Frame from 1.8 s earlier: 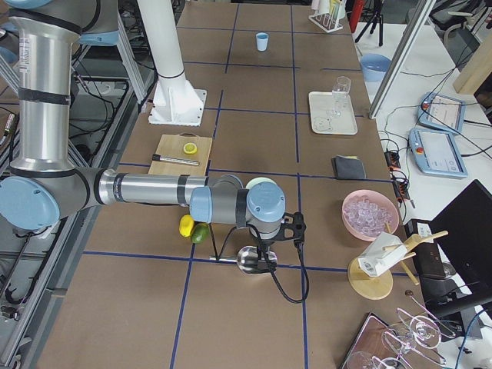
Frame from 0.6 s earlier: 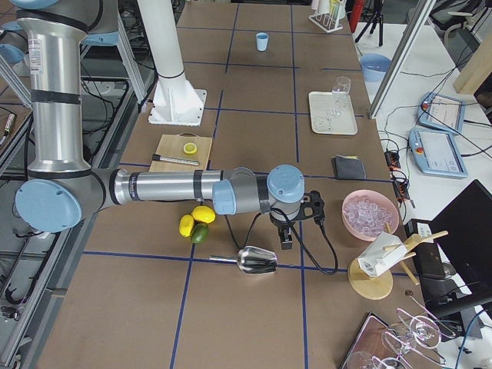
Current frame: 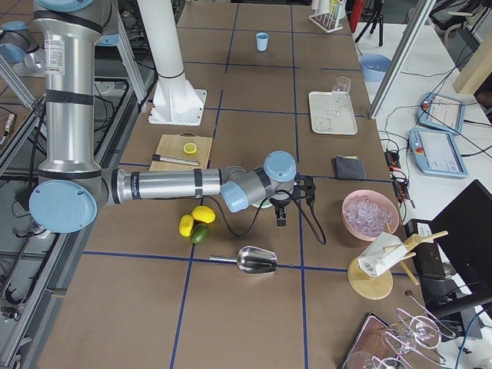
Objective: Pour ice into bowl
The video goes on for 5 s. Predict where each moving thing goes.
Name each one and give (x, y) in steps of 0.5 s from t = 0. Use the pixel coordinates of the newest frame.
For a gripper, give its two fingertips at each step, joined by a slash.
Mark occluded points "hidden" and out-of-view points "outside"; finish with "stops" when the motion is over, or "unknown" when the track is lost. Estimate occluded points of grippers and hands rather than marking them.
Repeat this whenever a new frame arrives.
pale green bowl: (261, 193) (261, 193) (261, 193) (261, 192) (261, 187) (261, 182) (273, 147) (282, 124) (283, 108) (279, 98) (276, 90)
robot's left gripper: outside outside/(273, 3) (263, 6)/(263, 10) (259, 17)/(260, 21) (258, 16)/(260, 20) (257, 17)/(259, 22) (252, 24)/(254, 29) (246, 30)/(248, 36) (246, 32)/(248, 38) (248, 35)/(250, 42) (250, 37)/(251, 44)
robot's right gripper: (279, 198)/(281, 221) (276, 190)/(276, 212) (272, 190)/(271, 211) (267, 195)/(267, 216) (262, 201)/(262, 213) (258, 198)/(258, 199) (267, 163)/(266, 164) (278, 133)/(278, 134) (274, 116)/(274, 117) (267, 101)/(267, 101) (270, 92)/(270, 93)

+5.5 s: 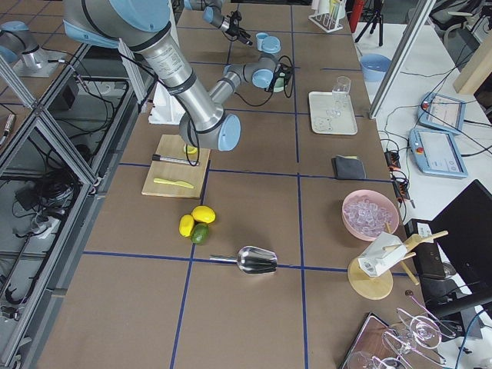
light blue cup: (262, 42) hidden hidden hidden hidden hidden hidden hidden hidden hidden (274, 32)
robot's left gripper: (251, 39)/(253, 45) (252, 39)/(253, 46) (253, 39)/(254, 46) (257, 38)/(259, 45) (260, 37)/(263, 44) (261, 37)/(263, 45) (261, 38)/(264, 45) (264, 39)/(266, 46) (266, 38)/(269, 46) (270, 41)/(272, 47) (276, 33)/(276, 39)
robot's right gripper: (269, 87)/(269, 88) (263, 84)/(262, 84) (262, 84)/(262, 86) (266, 79)/(262, 89) (266, 77)/(261, 89) (267, 77)/(261, 90) (267, 77)/(261, 90) (268, 74)/(262, 88) (267, 74)/(262, 87) (270, 75)/(264, 88) (274, 74)/(268, 88)

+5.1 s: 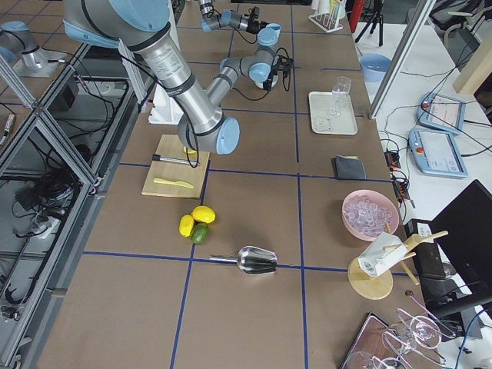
light blue cup: (274, 32) (276, 40) (277, 48) (275, 51) (272, 55) (271, 55) (271, 52) (271, 50) (271, 48) stops
robot's left gripper: (276, 32)/(276, 39) (278, 35)/(276, 43) (282, 47)/(279, 56) (282, 51)/(279, 62) (277, 52)/(274, 63) (276, 48)/(273, 60) (277, 47)/(274, 58) (277, 46)/(274, 55) (277, 44)/(275, 52) (278, 42)/(275, 49) (278, 41)/(276, 48)
robot's right gripper: (275, 75)/(269, 90) (277, 86)/(271, 101) (278, 99)/(273, 115) (279, 109)/(275, 125) stops

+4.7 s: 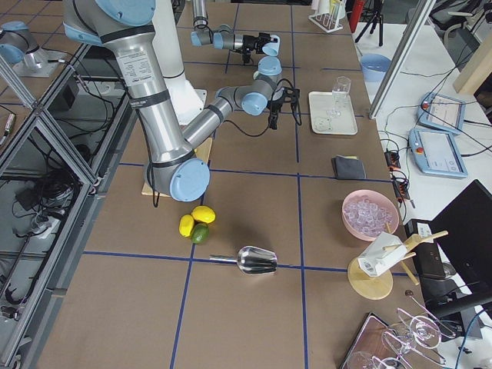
light blue cup: (271, 45) (271, 44) (270, 36) (268, 27) (267, 22) (266, 20) (265, 20) (265, 22) (264, 24) (264, 28) (264, 32)
robot's left gripper: (278, 41)/(275, 48) (278, 41)/(276, 48) (276, 35)/(274, 43) (274, 21)/(272, 30) (272, 16)/(271, 25) (271, 15)/(269, 26) (270, 18)/(268, 29) (270, 21)/(267, 30) (269, 23)/(267, 29) (269, 26)/(267, 31) (268, 31)/(266, 37)
robot's right gripper: (278, 112)/(275, 128) (279, 111)/(275, 127) (279, 110)/(275, 127) (279, 110)/(275, 126) (279, 110)/(275, 126) (279, 109)/(275, 125) (280, 108)/(276, 125) (280, 107)/(277, 123) (284, 108)/(280, 125) (285, 109)/(281, 126) (278, 101)/(275, 117)

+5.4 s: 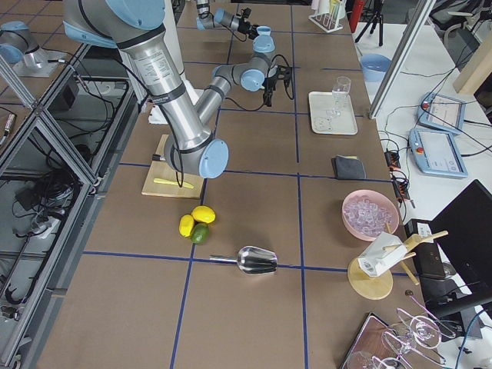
robot's left gripper: (267, 35)/(266, 40) (267, 38)/(265, 43) (268, 38)/(266, 43) (269, 40)/(268, 45) (271, 38)/(269, 45) (271, 37)/(269, 45) (271, 37)/(268, 44) (270, 33)/(267, 41) (271, 31)/(268, 38) (274, 27)/(271, 34) (278, 20)/(274, 28)
robot's right gripper: (273, 91)/(270, 106) (271, 83)/(267, 97) (271, 77)/(267, 90) (268, 79)/(265, 92) (266, 80)/(262, 93) (265, 80)/(261, 93) (266, 81)/(263, 93) (267, 81)/(264, 93) (266, 81)/(263, 93) (265, 84)/(263, 94) (264, 87)/(264, 88)

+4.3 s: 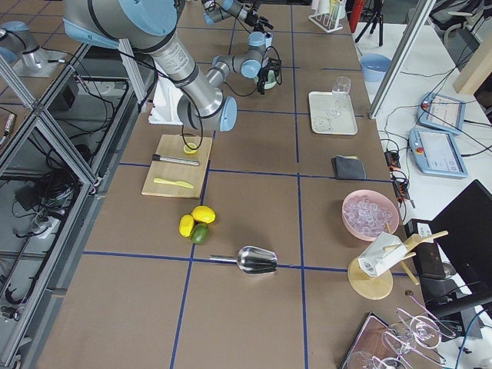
pale green bowl: (266, 78) (266, 76) (266, 75) (271, 83) (276, 91) (276, 115) (274, 152) (272, 185) (268, 192) (264, 199) (262, 201)
robot's left gripper: (273, 29)/(270, 36) (277, 22)/(273, 30) (280, 17)/(275, 24) (284, 5)/(279, 14) (285, 7)/(279, 15) outside/(290, 3) outside outside stops
robot's right gripper: (266, 82)/(263, 94) (264, 87)/(263, 90) (265, 83)/(265, 84) (271, 75)/(271, 76) (275, 93)/(275, 94) (280, 122)/(280, 123) (281, 159)/(281, 159) (272, 198)/(272, 199) (263, 211)/(263, 213) (268, 200)/(269, 219) (272, 204)/(276, 226)

